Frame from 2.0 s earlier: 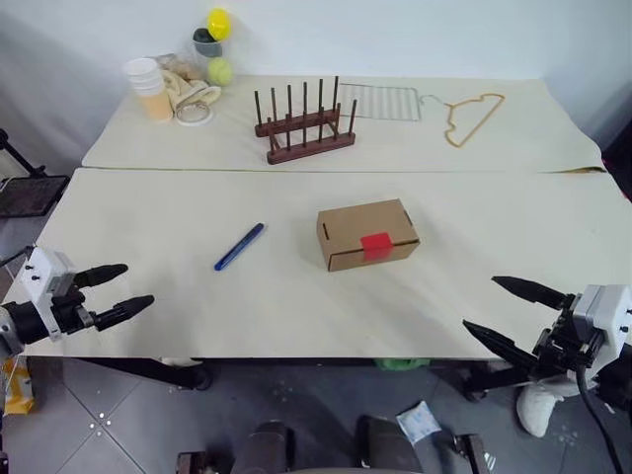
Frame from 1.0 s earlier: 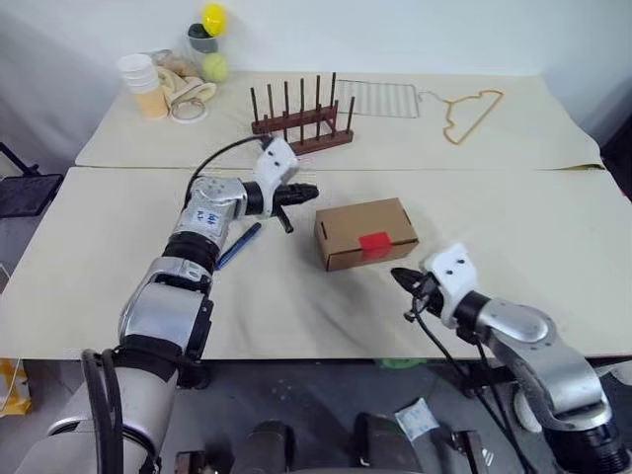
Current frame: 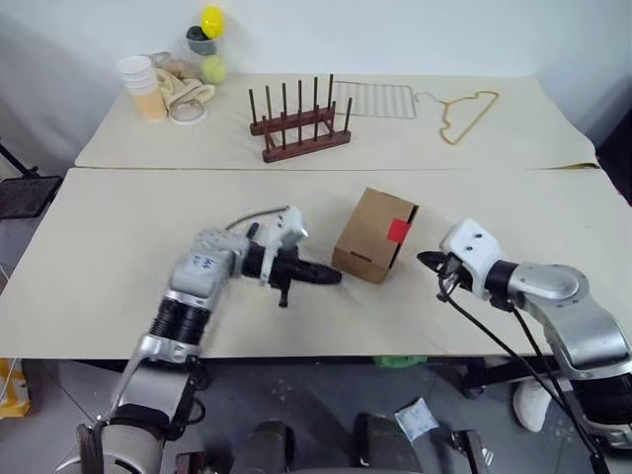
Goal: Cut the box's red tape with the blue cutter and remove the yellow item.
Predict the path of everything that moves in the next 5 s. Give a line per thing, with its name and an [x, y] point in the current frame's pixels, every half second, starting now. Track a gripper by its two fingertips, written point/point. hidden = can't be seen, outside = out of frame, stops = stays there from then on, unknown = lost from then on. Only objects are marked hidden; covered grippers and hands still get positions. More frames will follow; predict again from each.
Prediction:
cardboard box with red tape: [376, 236] [380, 237] [377, 262] [371, 277] [369, 276] [369, 276] [369, 276] [373, 277] stops
blue cutter: [241, 251] hidden hidden [240, 251] [240, 251] [240, 251] [240, 251] [246, 251] [249, 253] [258, 264] [311, 329]
left gripper: [341, 275]/[342, 279] [341, 224]/[343, 228] [350, 274]/[351, 279] [338, 287]/[339, 296] [303, 248]/[304, 269] [128, 250]/[155, 278] [182, 255]/[216, 273] [217, 259]/[252, 275] [225, 259]/[250, 267] [247, 272]/[253, 278] [295, 321]/[294, 334]
right gripper: [419, 254]/[417, 257] [416, 235]/[414, 239] [407, 247]/[406, 252] [414, 250]/[411, 258] [444, 232]/[436, 249] [430, 244]/[414, 303] [429, 247]/[412, 312] [427, 248]/[408, 313] [429, 242]/[407, 306] [430, 245]/[407, 309] [429, 298]/[415, 360]

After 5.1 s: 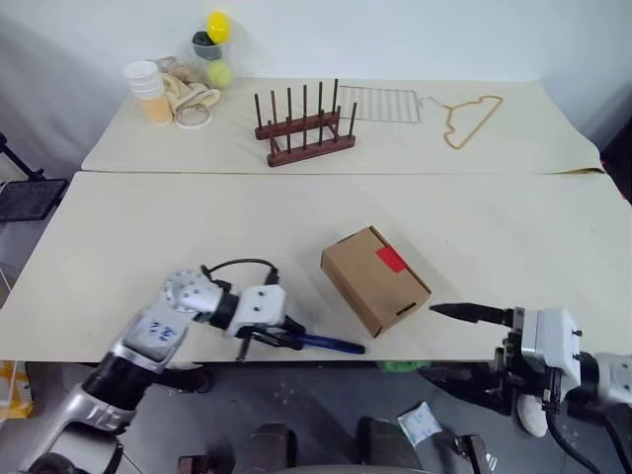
cardboard box with red tape: [375, 279] [381, 280] [387, 276] [390, 276] [390, 276] [390, 276] [390, 276] [390, 276] [390, 276] [388, 274] [384, 270]
blue cutter: [322, 342] [362, 341] [373, 340] [376, 337] [377, 336] [378, 338] [379, 337] [379, 336] [379, 336] [379, 336] [378, 327]
left gripper: [304, 331]/[302, 346] [346, 335]/[344, 346] [357, 335]/[354, 345] [360, 333]/[358, 343] [361, 333]/[359, 343] [362, 334]/[360, 344] [362, 333]/[360, 343] [362, 332]/[360, 342] [362, 332]/[360, 342] [363, 332]/[361, 342] [358, 318]/[356, 330]
right gripper: [429, 308]/[417, 370] [431, 353]/[426, 373] [386, 329]/[387, 339] [401, 332]/[403, 338] [412, 332]/[413, 336] [405, 328]/[405, 332] [408, 332]/[408, 336] [411, 336]/[411, 340] [400, 335]/[400, 340] [385, 330]/[385, 336] [414, 301]/[411, 318]

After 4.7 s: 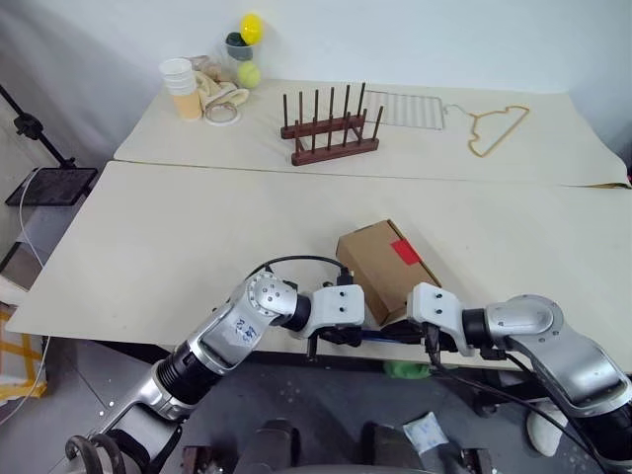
blue cutter: [379, 336] [377, 322] [404, 314] [423, 309] [426, 307] [430, 296] [451, 268] [475, 229] [434, 223] [429, 233] [430, 245]
left gripper: [363, 332]/[361, 342] [354, 308]/[352, 322] [382, 298]/[378, 312] [394, 290]/[390, 304] [391, 287]/[387, 301] [359, 276]/[355, 299] [311, 253]/[306, 284] [355, 233]/[355, 239] [371, 234]/[371, 239] stops
right gripper: [380, 329]/[381, 335] [436, 282]/[432, 307] [420, 286]/[405, 305] [412, 293]/[392, 306] [407, 296]/[395, 306] [417, 294]/[410, 301] [456, 273]/[451, 278] [473, 233]/[469, 238] [431, 226]/[427, 231] [427, 235]/[424, 240] [429, 248]/[426, 253]

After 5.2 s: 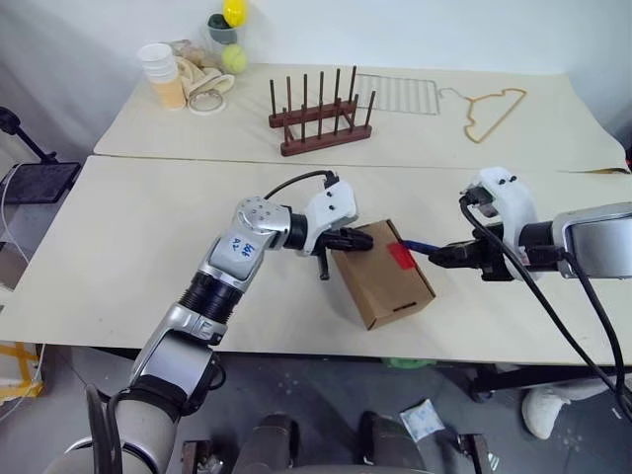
cardboard box with red tape: [382, 274] [378, 276] [381, 280] [381, 281] [378, 281] [376, 282] [375, 282] [374, 283] [371, 283] [369, 283] [365, 284]
blue cutter: [432, 251] [425, 254] [435, 270] [464, 302] [498, 291] [532, 281] [541, 290] stops
left gripper: [373, 240]/[372, 245] [371, 245]/[370, 250] [376, 250]/[375, 255] [373, 249]/[372, 254] [354, 241]/[353, 246] [334, 232]/[333, 238] [317, 249]/[316, 254] [330, 248]/[329, 253] [341, 235]/[340, 240] [321, 264]/[321, 269] [324, 275]/[324, 279]
right gripper: [432, 254]/[428, 259] [425, 257]/[422, 262] [437, 274]/[433, 279] [458, 307]/[453, 312] [493, 296]/[487, 300] [527, 286]/[522, 289] [545, 275]/[521, 283] [491, 262]/[476, 276] [427, 291]/[422, 297] [412, 293]/[409, 297] [407, 300]/[404, 305]

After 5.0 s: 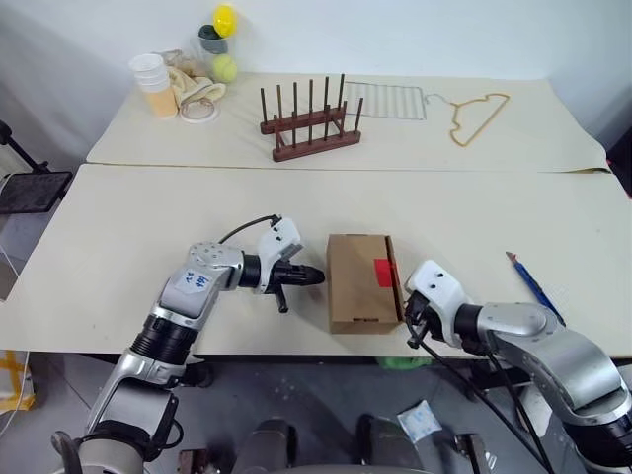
cardboard box with red tape: [365, 284] [365, 284] [363, 284] [367, 284] [371, 285] [378, 285] [376, 284] [376, 284] [374, 284] [373, 283] [392, 280]
left gripper: [324, 275]/[324, 279] [308, 259]/[306, 265] [358, 269]/[357, 275] [360, 274]/[358, 279] [362, 274]/[360, 280] [364, 274]/[362, 280] [360, 274]/[358, 279] [360, 274]/[358, 279] [357, 274]/[355, 279] [357, 274]/[354, 279] [373, 270]/[371, 276]
right gripper: [407, 300]/[404, 305] [428, 281]/[414, 293] [423, 262]/[391, 275] [426, 271]/[393, 282] [432, 273]/[400, 285] [451, 280]/[414, 297] [452, 279]/[423, 295] [407, 282]/[404, 285] [394, 283]/[391, 286] [394, 285]/[391, 288] [413, 281]/[410, 285]

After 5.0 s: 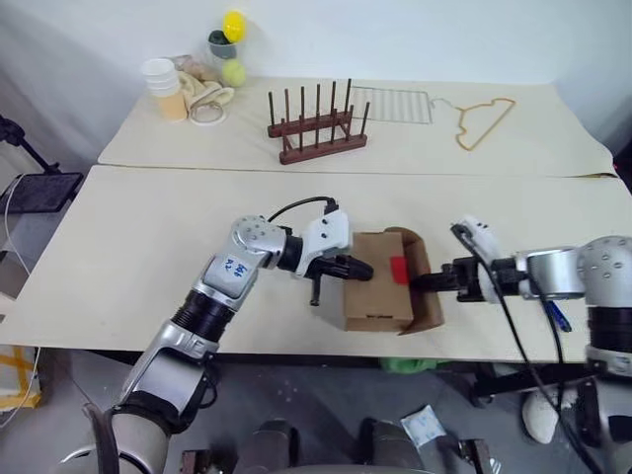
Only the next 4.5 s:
cardboard box with red tape: [392, 280] [442, 264] [462, 260] [457, 261] [444, 265] [439, 280] [444, 281] [451, 277] [449, 283] [444, 299]
left gripper: [373, 270]/[371, 276] [414, 254]/[413, 259] [421, 256]/[420, 261] [407, 259]/[407, 264] [385, 271]/[384, 276] [391, 256]/[389, 263] [413, 272]/[410, 279] [408, 286]/[405, 292] [380, 286]/[379, 292] [344, 294]/[342, 299]
right gripper: [413, 281]/[410, 285] [466, 260]/[462, 264] [485, 246]/[481, 250] [480, 242]/[476, 246] [466, 241]/[462, 245] [463, 252]/[459, 256] [469, 254]/[466, 258] [480, 253]/[476, 257] [484, 262]/[480, 266] [479, 277]/[475, 281]

